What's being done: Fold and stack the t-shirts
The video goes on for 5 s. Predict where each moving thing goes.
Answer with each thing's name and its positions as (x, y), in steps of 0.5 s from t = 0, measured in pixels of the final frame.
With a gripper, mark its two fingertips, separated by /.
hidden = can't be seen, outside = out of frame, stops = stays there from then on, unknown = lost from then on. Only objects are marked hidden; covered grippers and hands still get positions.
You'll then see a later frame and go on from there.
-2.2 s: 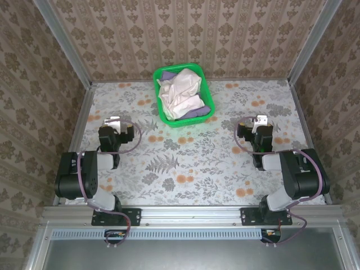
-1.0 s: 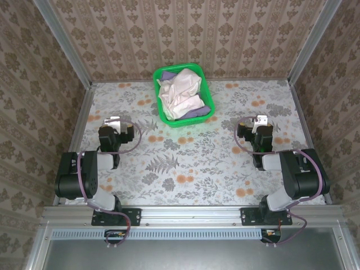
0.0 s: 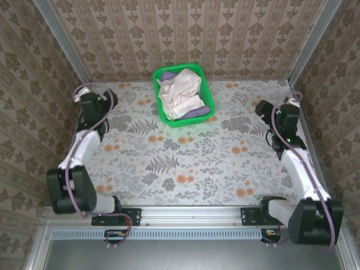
white printed t-shirt: (181, 94) (181, 94) (181, 94) (180, 87) (179, 80) (106, 104) (110, 119) (132, 120) (142, 120) (142, 121) (140, 123)
green plastic basket: (183, 95) (183, 95) (183, 95) (183, 95) (183, 95) (183, 95) (188, 95) (243, 99) (270, 101) (273, 99) (275, 99)
purple t-shirt: (183, 96) (183, 96) (183, 96) (183, 96) (183, 96) (183, 96) (187, 96) (243, 100) (267, 101) (269, 100) (270, 99)
robot's left gripper: (95, 107)/(109, 94) (167, 91)/(184, 90) (184, 108)/(190, 108) (187, 96)/(187, 96) (171, 50)/(171, 50) (76, 33)/(76, 33) (114, 81)/(114, 81) (146, 101)/(146, 101) (164, 106)/(164, 106) (156, 106)/(156, 106) (155, 114)/(155, 114)
robot's right gripper: (262, 104)/(276, 113) (215, 119)/(228, 124) (213, 128)/(225, 133) (215, 132)/(228, 136) (215, 131)/(228, 136) (209, 104)/(221, 110) (217, 109)/(220, 110) (278, 121)/(280, 123) (294, 117)/(308, 125) (248, 98)/(263, 104) (238, 116)/(248, 116)

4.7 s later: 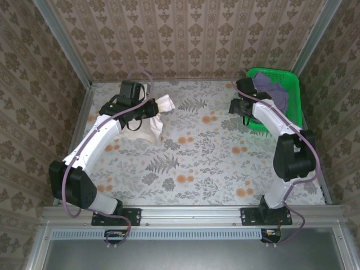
white printed t-shirt: (141, 122) (140, 124) (140, 124) (141, 124) (143, 124) (149, 127) (153, 129) (150, 129) (148, 129) stops
green plastic basket: (274, 99) (276, 98) (283, 96) stops
purple t-shirt: (269, 99) (271, 98) (278, 96) stops
robot's left gripper: (156, 109)/(156, 109) (155, 114)/(155, 114) (155, 115)/(156, 115) (156, 115)/(156, 115) (162, 116)/(163, 116) (169, 117)/(180, 115) (124, 132)/(134, 125) (123, 139)/(130, 131) (125, 137)/(131, 131) (128, 130)/(128, 130) (127, 128)/(130, 126)
robot's right gripper: (236, 109)/(251, 113) (247, 115)/(252, 115) (260, 113)/(262, 113) (259, 111)/(262, 111) (258, 111)/(261, 111) (253, 99)/(269, 97) (205, 121)/(216, 123) (196, 136)/(206, 141) (194, 139)/(201, 142) (197, 141)/(197, 141) (196, 137)/(197, 137)

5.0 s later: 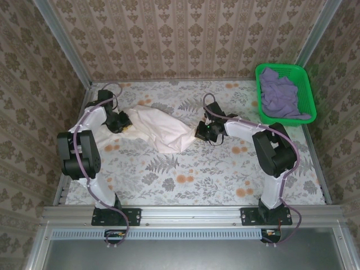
white printed t-shirt: (147, 129) (147, 129) (147, 129) (146, 129) (145, 124) (156, 114) (167, 103) (174, 124) (177, 142) stops
robot's left gripper: (127, 128)/(130, 126) (123, 133)/(130, 128) (124, 136)/(132, 131) (128, 134)/(129, 133) (121, 97)/(121, 97) (97, 38)/(97, 38) (110, 19)/(110, 19) (120, 85)/(132, 77) (133, 107)/(147, 103) (131, 125)/(143, 123) (131, 127)/(137, 125)
robot's right gripper: (196, 137)/(197, 137) (197, 139)/(198, 140) (198, 139)/(198, 140) (197, 139)/(198, 139) (197, 121)/(198, 121) (225, 81)/(226, 81) (240, 56)/(240, 57) (228, 80)/(240, 85) (243, 96)/(256, 101) (217, 128)/(224, 131) (217, 126)/(222, 128)

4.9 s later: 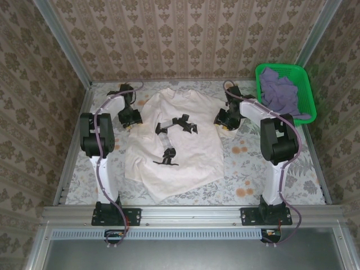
white printed t-shirt: (177, 142) (177, 142) (176, 141) (174, 140) (172, 139) (171, 139) (159, 136) (144, 132) stops
robot's left gripper: (131, 127)/(139, 125) (135, 126)/(136, 126) (134, 122)/(134, 122) (111, 107)/(111, 107) (95, 110)/(102, 106) (149, 101)/(160, 99) (160, 120)/(171, 118) (127, 125)/(138, 118) (147, 116)/(160, 113) (185, 142)/(196, 147) (191, 144)/(192, 144)
robot's right gripper: (217, 125)/(223, 128) (217, 126)/(222, 129) (218, 125)/(222, 127) (218, 120)/(222, 122) (212, 107)/(220, 111) (227, 118)/(234, 122) (207, 145)/(212, 147) (189, 110)/(199, 114) (215, 124)/(226, 129) (227, 135)/(236, 141) (226, 135)/(234, 141)

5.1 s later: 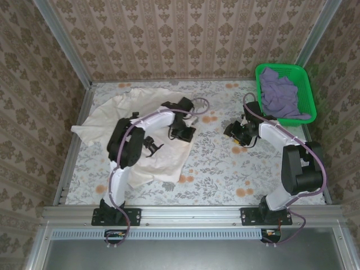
white printed t-shirt: (144, 132) (144, 132) (144, 132) (142, 131) (136, 128) (135, 127) (135, 127) (135, 127) (135, 127) (140, 125) (146, 123)
robot's left gripper: (188, 141)/(188, 141) (172, 126)/(178, 125) (185, 148)/(192, 152) (187, 147)/(187, 147) (147, 117)/(147, 117) (144, 129)/(148, 125) (138, 138)/(145, 134) (141, 166)/(150, 163) (144, 169)/(144, 169) (130, 156)/(130, 156) (118, 155)/(118, 155)
robot's right gripper: (226, 135)/(233, 141) (221, 137)/(228, 143) (221, 137)/(228, 143) (221, 137)/(228, 142) (215, 138)/(222, 142) (186, 128)/(193, 132) (164, 124)/(169, 127) (162, 125)/(166, 127) (167, 127)/(168, 128) (178, 130)/(178, 130) (198, 133)/(199, 133)

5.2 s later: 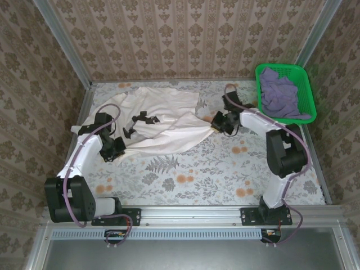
white printed t-shirt: (148, 122) (156, 126) (159, 129) (159, 128) (158, 126) (157, 123) (156, 123) (156, 123) (155, 122) (156, 120) (156, 119)
robot's left gripper: (121, 155)/(121, 155) (126, 157)/(130, 154) (142, 142)/(150, 139) (162, 126)/(171, 125) (143, 117)/(151, 114) (137, 112)/(148, 106) (176, 147)/(185, 152) (175, 165)/(183, 171) (180, 164)/(180, 164) (177, 131)/(178, 131) (168, 140)/(170, 139)
robot's right gripper: (213, 128)/(214, 129) (237, 139)/(238, 139) (231, 130)/(236, 134) (212, 143)/(216, 145) (215, 117)/(219, 119) (213, 93)/(223, 97) (245, 117)/(256, 124) (239, 144)/(249, 152) (237, 145)/(245, 152) (232, 150)/(240, 156) (200, 149)/(207, 154)

